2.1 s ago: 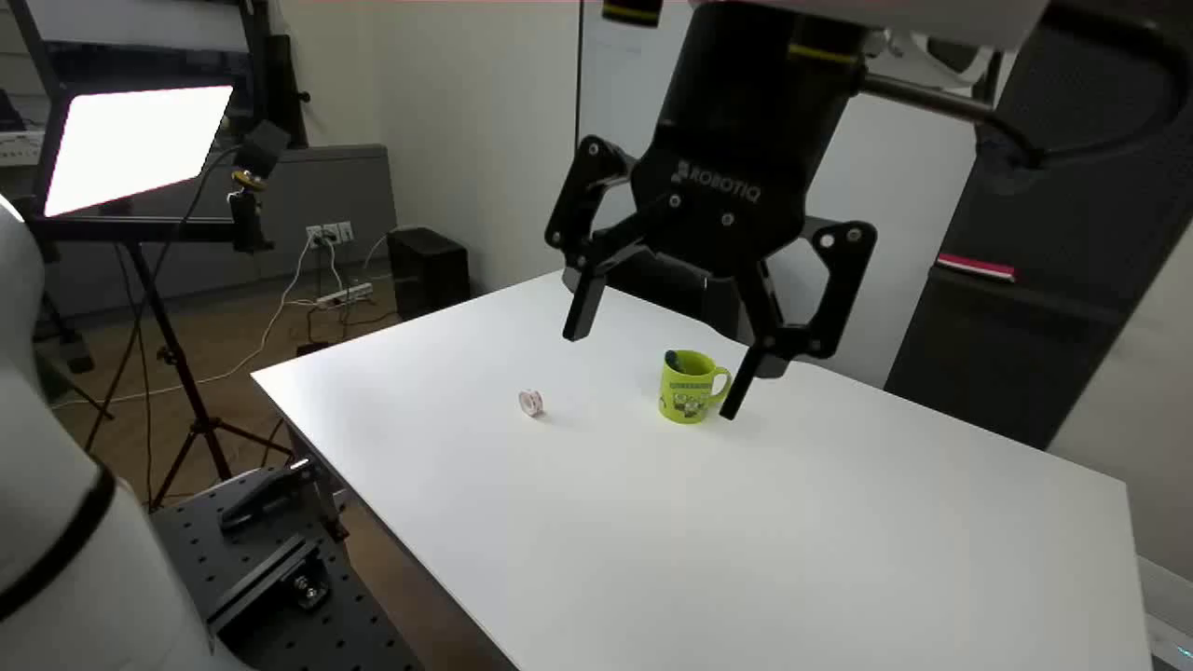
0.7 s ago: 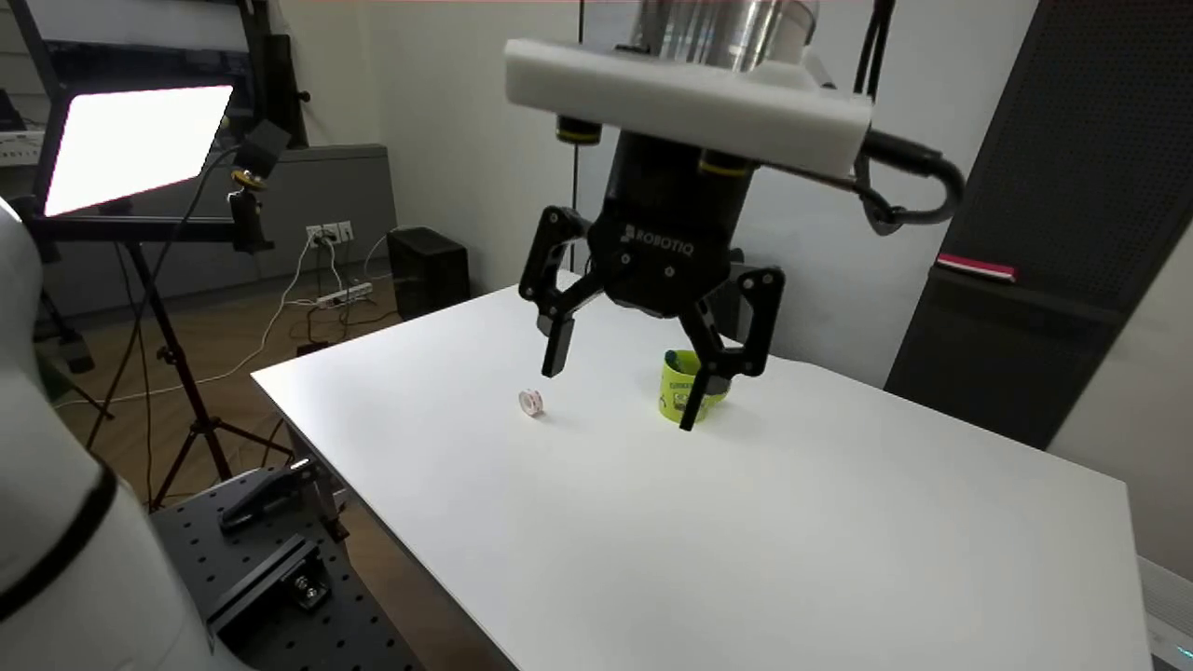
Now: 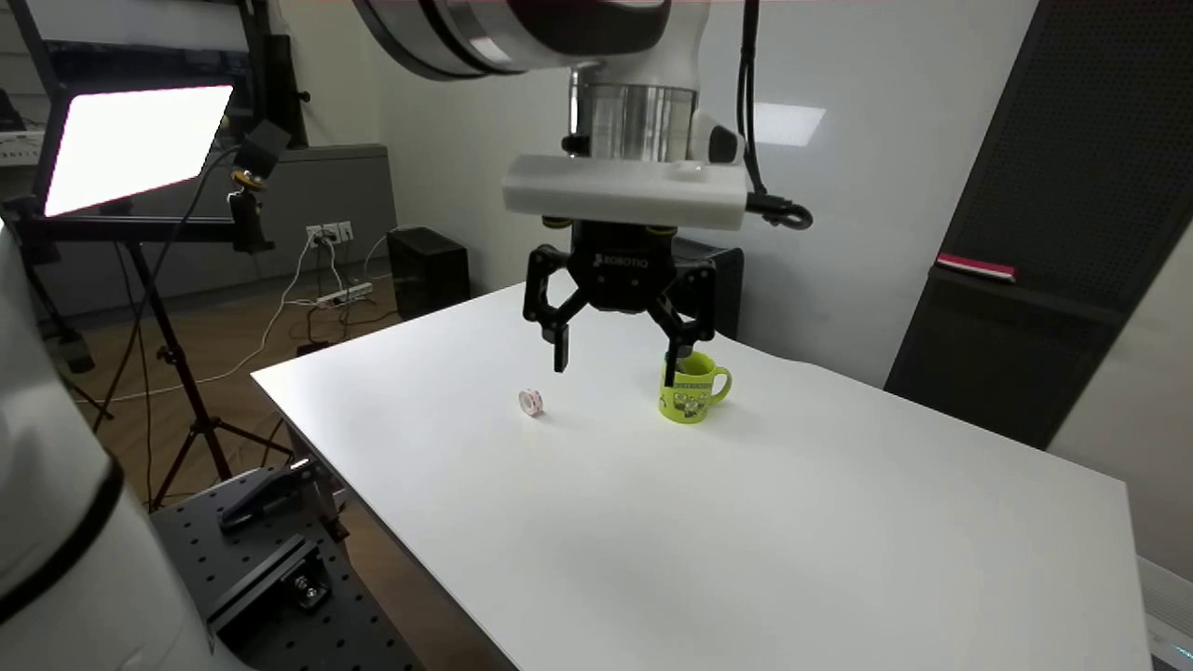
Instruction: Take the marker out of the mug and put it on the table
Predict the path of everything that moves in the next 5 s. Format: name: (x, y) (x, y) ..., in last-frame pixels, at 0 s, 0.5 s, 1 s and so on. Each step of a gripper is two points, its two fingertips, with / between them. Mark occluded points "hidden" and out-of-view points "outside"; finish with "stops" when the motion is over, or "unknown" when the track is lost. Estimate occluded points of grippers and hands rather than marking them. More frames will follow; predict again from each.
gripper: (666, 378)/(568, 366) (662, 359)/(580, 351) (669, 353)/(595, 347) (668, 356)/(596, 349) (678, 350)/(606, 346) (734, 307)/(662, 310) (774, 284)/(705, 290) (771, 281)/(709, 287) (746, 288)/(688, 294) (727, 300)/(672, 305) (722, 319)/(668, 323)

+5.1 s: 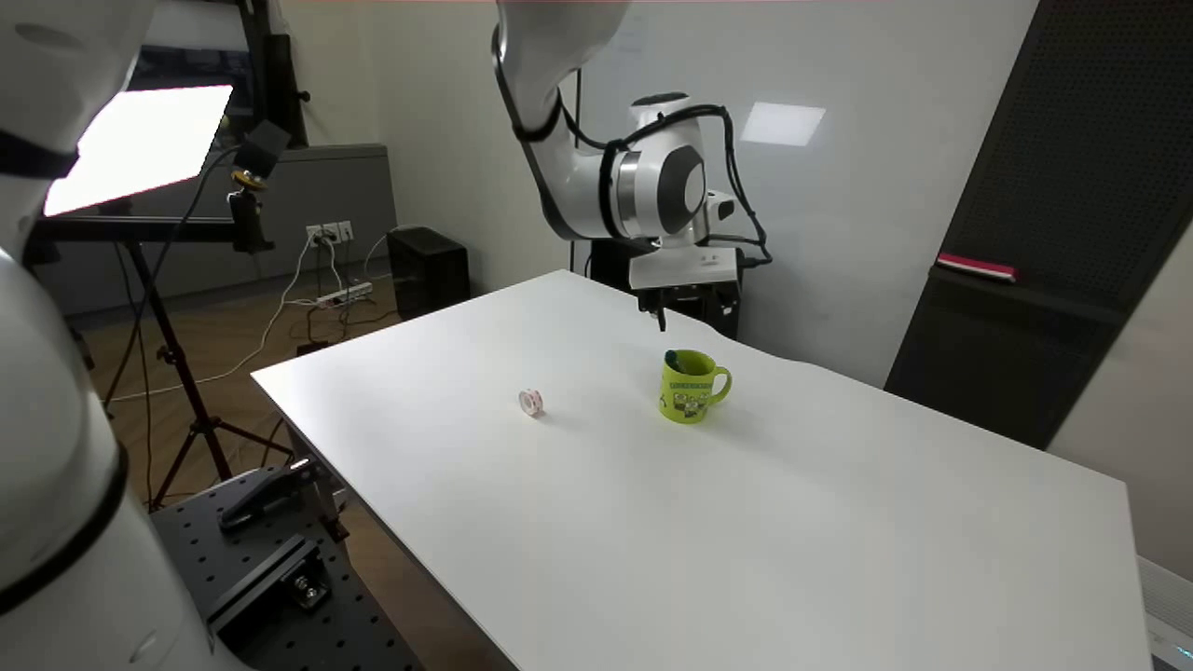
dark green marker: (684, 382) (684, 382) (684, 382) (684, 382) (686, 382) (693, 384) (700, 385) (703, 386) (709, 386) (715, 372) (691, 343)
lime green mug: (692, 386) (692, 386) (692, 386) (692, 386) (693, 386) (700, 388) (707, 389) stops
gripper: (720, 323)/(666, 327) (716, 333)/(663, 336) (715, 339)/(662, 342) (715, 343)/(662, 346) (709, 348)/(668, 350) (697, 351)/(685, 351) (713, 353)/(680, 354) (719, 358)/(680, 359) (703, 361)/(694, 361) (707, 352)/(698, 352) (709, 310)/(699, 311)

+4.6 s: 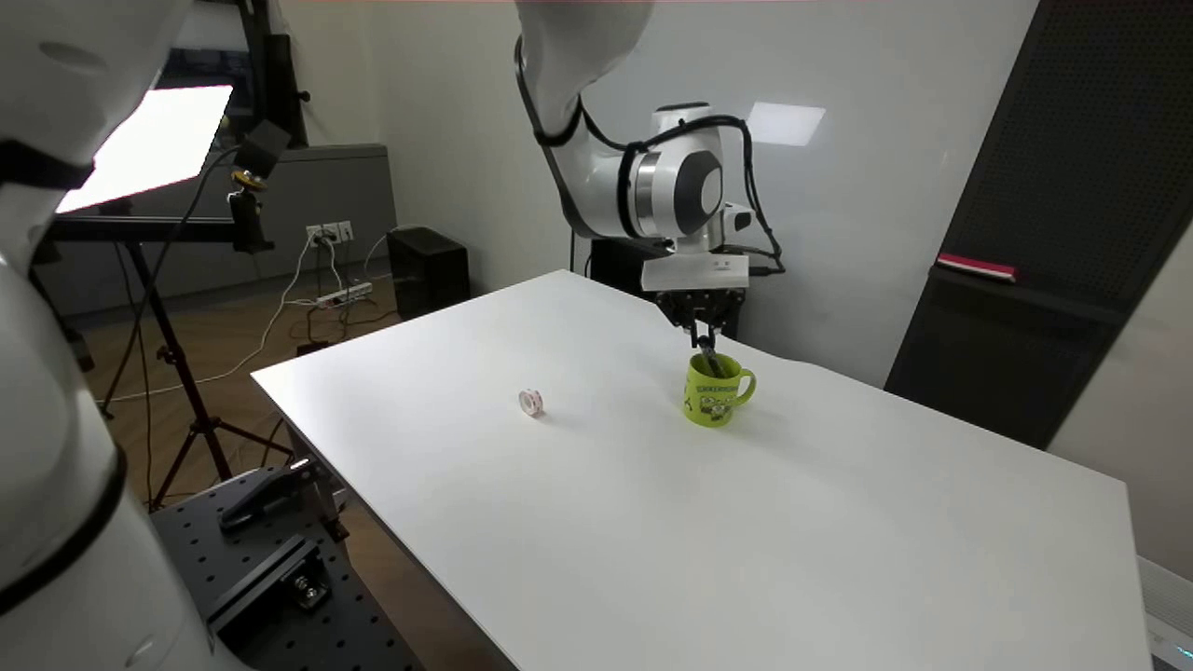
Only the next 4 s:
dark green marker: (716, 369) (685, 337) (653, 312) (639, 329) (641, 348) (633, 362) (621, 367) (620, 400) (639, 421)
gripper: (709, 344)/(699, 344) (704, 302)/(694, 302) (640, 289)/(631, 290) (630, 306)/(621, 307) (637, 338)/(628, 339) (620, 342)/(612, 344) (611, 351)/(602, 353) (622, 354)/(594, 358) (649, 353)/(599, 355)

